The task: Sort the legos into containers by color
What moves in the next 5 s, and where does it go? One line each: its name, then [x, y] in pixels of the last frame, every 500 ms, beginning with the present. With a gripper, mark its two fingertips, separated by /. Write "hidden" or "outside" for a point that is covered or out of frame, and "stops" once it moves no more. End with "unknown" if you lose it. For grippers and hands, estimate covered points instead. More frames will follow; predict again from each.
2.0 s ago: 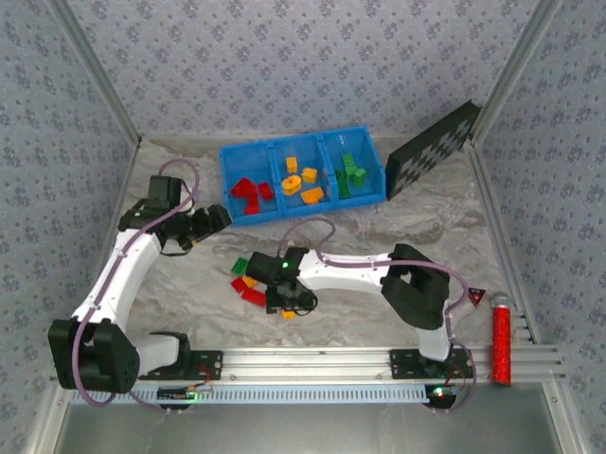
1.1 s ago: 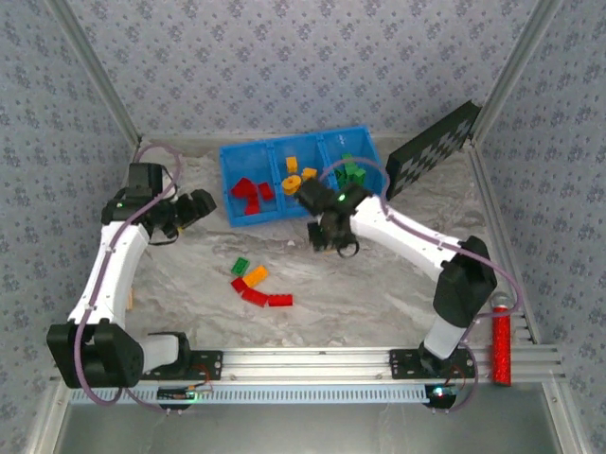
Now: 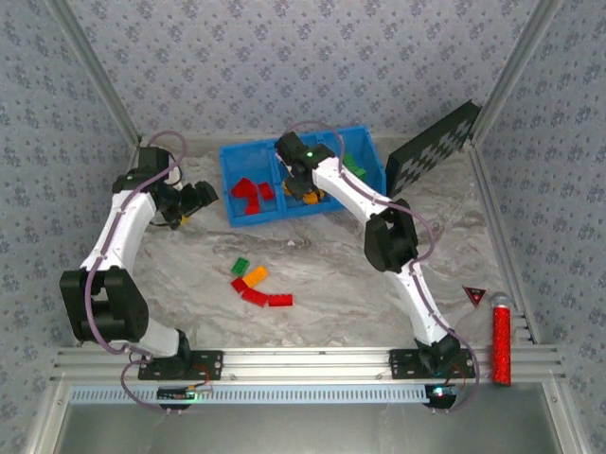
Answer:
long yellow lego brick: [256, 276] [256, 276] [256, 276] [255, 277] [270, 246] [293, 196] [299, 185] hidden hidden [295, 192] [295, 192]
robot's left gripper: [190, 218]/[213, 201] [174, 209]/[202, 196] [162, 222]/[196, 211] [164, 226]/[200, 218] [163, 226]/[200, 220] [163, 227]/[200, 221] [163, 228]/[200, 222] [162, 228]/[199, 222] [153, 230]/[193, 226] [157, 232]/[195, 229] [158, 232]/[197, 229]
robot's right gripper: [300, 190]/[315, 180] [286, 238]/[287, 214] [268, 278]/[260, 256] [265, 285]/[256, 268] [268, 268]/[266, 262] [312, 180]/[314, 173] [307, 184]/[309, 177] [304, 180]/[306, 162] [246, 243]/[233, 224] [242, 279]/[226, 263] [248, 274]/[234, 259]

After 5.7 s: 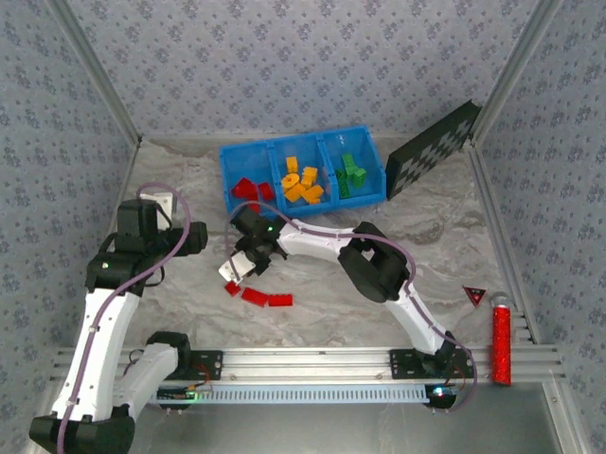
small red lego brick: [232, 288] [232, 288] [232, 288] [232, 288] [232, 288] [232, 288] hidden hidden hidden hidden [262, 167]
robot's left gripper: [160, 231]/[198, 229] [156, 231]/[195, 229] [183, 261]/[218, 251] [212, 293]/[241, 273] [213, 296]/[238, 274] [221, 293]/[241, 275] [223, 297]/[235, 287] [229, 253]/[237, 247] [243, 182]/[251, 178] [249, 168]/[258, 165] [244, 166]/[261, 161]
robot's right gripper: [243, 269]/[238, 263] [292, 221]/[291, 213] [352, 169]/[357, 164] [354, 165]/[361, 160] [348, 168]/[359, 161] [343, 163]/[355, 155] [343, 147]/[356, 139] [346, 179]/[361, 170] [337, 216]/[352, 206] [330, 224]/[344, 213] [330, 219]/[345, 207]

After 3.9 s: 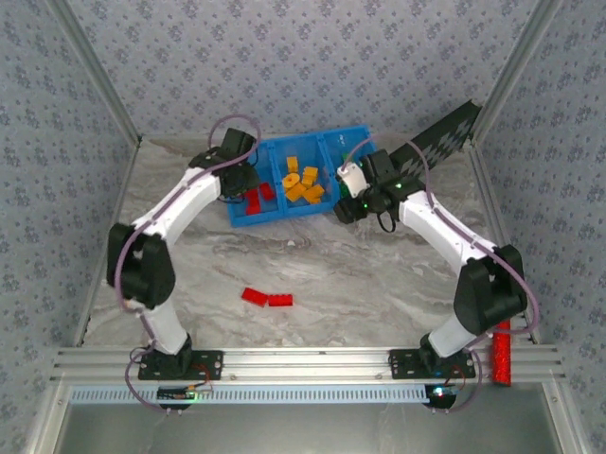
robot's left gripper: [240, 187]/[248, 182] [248, 171]/[256, 167] [245, 169]/[260, 164] [246, 184]/[269, 191] [268, 265]/[283, 286] [280, 282]/[289, 306] [280, 290]/[288, 312] [278, 297]/[283, 310] [276, 279]/[279, 286] [247, 155]/[255, 157] [246, 169]/[253, 170]
robot's right gripper: [339, 210]/[354, 200] [330, 224]/[345, 213] [330, 221]/[345, 210] [341, 204]/[361, 187] [351, 207]/[373, 187] [356, 213]/[380, 192] [361, 210]/[386, 191] [366, 207]/[392, 189] [371, 203]/[398, 185] [371, 202]/[397, 186] [359, 201]/[383, 185]

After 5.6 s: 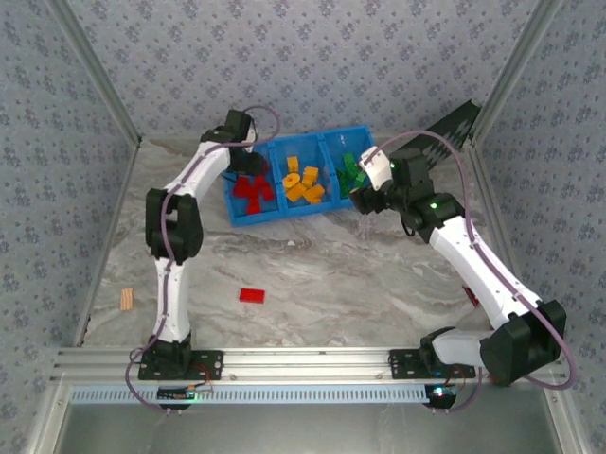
long red lego brick: [252, 295] [252, 295] [252, 295] [252, 295] [252, 295] [255, 297] [271, 253] hidden [247, 175] stops
robot's left gripper: [242, 169]/[257, 170] [234, 198]/[254, 203] [231, 281]/[251, 267] [242, 298]/[254, 276] [249, 305]/[257, 284] [251, 301]/[256, 292] [266, 255]/[275, 252] [242, 183]/[251, 179] [237, 174]/[248, 168] [230, 166]/[247, 159] [158, 213]/[192, 205]
robot's right gripper: [355, 191]/[379, 174] [360, 191]/[387, 176] [364, 189]/[394, 179] [361, 208]/[388, 198] [358, 209]/[385, 199] [357, 208]/[383, 198] [356, 205]/[382, 193] [355, 206]/[380, 195] [355, 206]/[380, 195] [357, 209]/[387, 195] [395, 214]/[431, 213]

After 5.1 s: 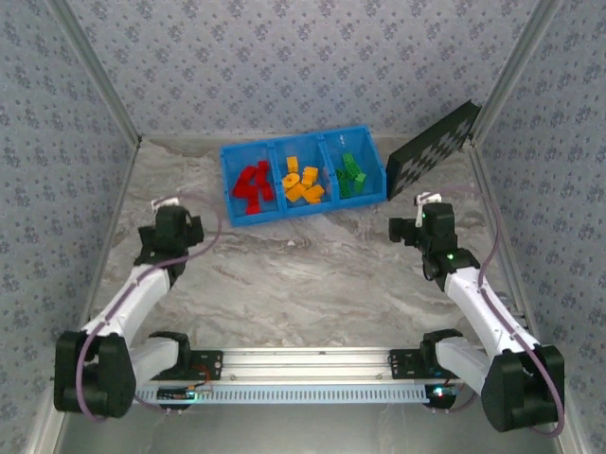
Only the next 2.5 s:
robot's left gripper: [153, 228]/[188, 221] [169, 230]/[201, 226] [172, 218]/[203, 215] stops
robot's right gripper: [398, 220]/[434, 220] [411, 216]/[448, 220] [401, 221]/[434, 221] stops

